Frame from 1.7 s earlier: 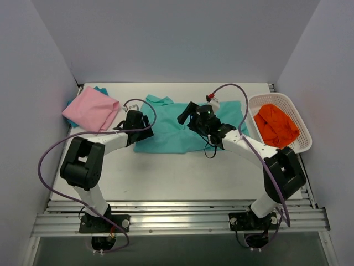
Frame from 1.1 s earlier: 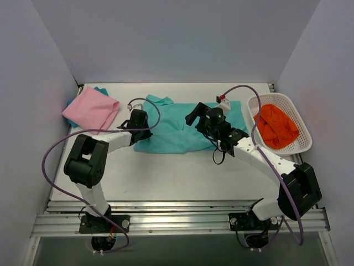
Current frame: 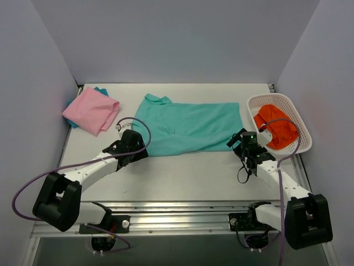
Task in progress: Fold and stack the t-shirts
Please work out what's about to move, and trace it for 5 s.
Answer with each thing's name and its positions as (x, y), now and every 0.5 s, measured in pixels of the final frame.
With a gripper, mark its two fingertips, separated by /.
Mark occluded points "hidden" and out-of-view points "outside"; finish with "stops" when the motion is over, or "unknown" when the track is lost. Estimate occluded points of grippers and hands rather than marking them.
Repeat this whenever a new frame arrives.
teal t-shirt: (186, 127) (186, 127) (186, 127) (186, 127) (186, 127) (186, 127) (186, 127) (185, 125) (183, 128) (183, 133) (184, 138)
robot's left gripper: (133, 157)/(146, 153) (134, 158)/(146, 153) (135, 156)/(147, 151) (136, 156)/(148, 151) (138, 155)/(150, 151) (131, 168)/(143, 162) (129, 157)/(140, 150) (135, 147)/(136, 146) (128, 148)/(129, 148) (125, 155)/(125, 155) (119, 163)/(131, 153)
robot's right gripper: (230, 142)/(242, 154) (231, 143)/(242, 155) (235, 135)/(242, 144) (237, 141)/(237, 141) (237, 142)/(237, 142) (238, 139)/(238, 139) (237, 141)/(237, 141) (236, 141)/(236, 141) (240, 145)/(240, 145) (244, 153)/(244, 153) (243, 158)/(252, 172)

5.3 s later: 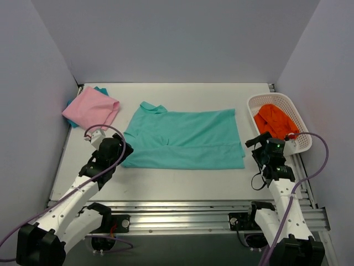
robot's left gripper: (116, 157)/(130, 146) (130, 113)/(143, 106) (131, 104)/(142, 97) (141, 106)/(152, 101) (147, 106)/(152, 103) (140, 103)/(148, 99) (141, 103)/(146, 100) (143, 101)/(143, 101) (140, 97)/(140, 97) (138, 97)/(138, 97) (137, 97)/(137, 97)
robot's right gripper: (248, 142)/(257, 158) (222, 114)/(233, 126) (218, 107)/(228, 118) (218, 109)/(227, 121) (219, 108)/(228, 120) (219, 108)/(228, 120) (219, 108)/(227, 119) (219, 106)/(227, 117) (219, 105)/(228, 115) (227, 90)/(238, 100) (219, 97)/(230, 106)

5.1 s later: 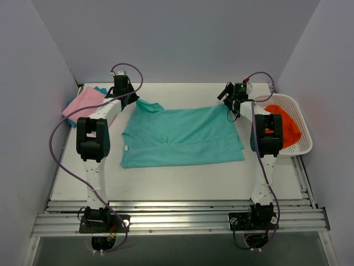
teal t-shirt: (181, 135) (181, 135) (180, 134) (180, 133) (181, 139) (181, 142) (181, 142) (181, 138) (180, 131) (177, 130) (165, 138)
robot's left gripper: (137, 97)/(137, 97) (135, 99)/(135, 99) (132, 93)/(132, 93) (129, 94)/(129, 94) (128, 116)/(128, 116) (132, 161)/(145, 154) (130, 160)/(143, 153) (130, 156)/(139, 149) (137, 141)/(137, 141) (142, 105)/(142, 105) (149, 98)/(151, 97)
robot's right gripper: (218, 97)/(228, 106) (221, 104)/(221, 104) (221, 102)/(221, 102) (225, 97)/(225, 97) (227, 115)/(227, 115) (227, 122)/(240, 133) (227, 117)/(240, 128) (222, 123)/(234, 132) (224, 123)/(224, 123) (207, 143)/(207, 143) (172, 173)/(172, 173)

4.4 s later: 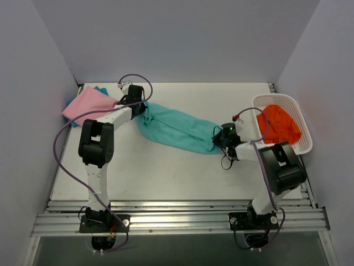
teal t-shirt: (179, 129) (166, 137) (160, 141) (158, 141) (159, 141) (159, 141) (159, 141) (159, 141) (159, 141) (160, 143) (162, 146)
robot's left gripper: (141, 110)/(141, 110) (148, 97)/(148, 97) (140, 96)/(152, 92) (113, 57)/(131, 52) (137, 159)/(154, 157) (145, 184)/(162, 181) (145, 193)/(161, 190) (147, 189)/(163, 186) (161, 182)/(162, 182) (155, 185)/(155, 185) (151, 186)/(151, 186)
robot's right gripper: (213, 139)/(213, 139) (176, 171)/(176, 171) (154, 180)/(173, 179) (170, 161)/(191, 162) (189, 162)/(204, 165) (181, 165)/(194, 168) (180, 162)/(189, 164) (183, 164)/(188, 165) (187, 169)/(187, 169) (191, 174)/(191, 174) (189, 178)/(189, 178)

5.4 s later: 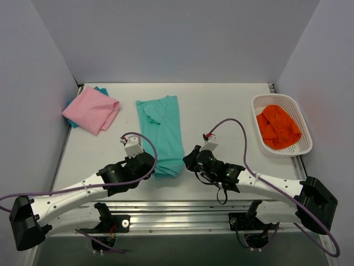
teal t-shirt: (161, 137) (159, 131) (160, 129) (160, 129) (160, 129) (159, 127) (158, 127) (158, 127) (158, 127) (158, 126) (159, 118)
robot's left gripper: (150, 164)/(150, 164) (147, 148)/(147, 147) (135, 97)/(147, 89) (126, 115)/(139, 108) (123, 120)/(137, 113) (123, 120)/(136, 113) (123, 119)/(137, 112) (124, 119)/(137, 113) (124, 120)/(137, 113) (126, 122)/(139, 116) (127, 122)/(139, 116)
robot's right gripper: (184, 159)/(184, 159) (181, 149)/(181, 149) (178, 97)/(193, 104) (173, 127)/(185, 130) (163, 152)/(173, 153) (160, 148)/(169, 150) (159, 142)/(168, 144) (162, 141)/(171, 143) (168, 143)/(169, 143) (162, 125)/(162, 125) (159, 107)/(172, 113)

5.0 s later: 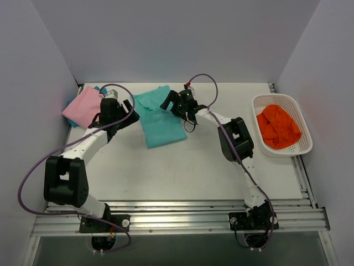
teal t-shirt: (159, 117) (159, 118) (159, 118) (158, 117) (160, 119) (162, 125) (158, 136) (154, 129) (152, 126) stops
robot's left gripper: (127, 123)/(139, 116) (134, 126)/(147, 120) (143, 156)/(156, 149) (142, 152)/(153, 143) (150, 141)/(150, 141) (150, 146)/(150, 146) (145, 152)/(145, 152) (139, 139)/(139, 139) (117, 98)/(126, 89) (125, 103)/(137, 93) (153, 147)/(162, 134)
robot's right gripper: (160, 107)/(172, 113) (172, 115)/(186, 122) (180, 135)/(194, 141) (173, 129)/(185, 135) (176, 135)/(176, 135) (181, 147)/(181, 147) (178, 147)/(178, 147) (170, 130)/(170, 130) (170, 89)/(181, 97) (169, 97)/(182, 103) (187, 123)/(199, 130)

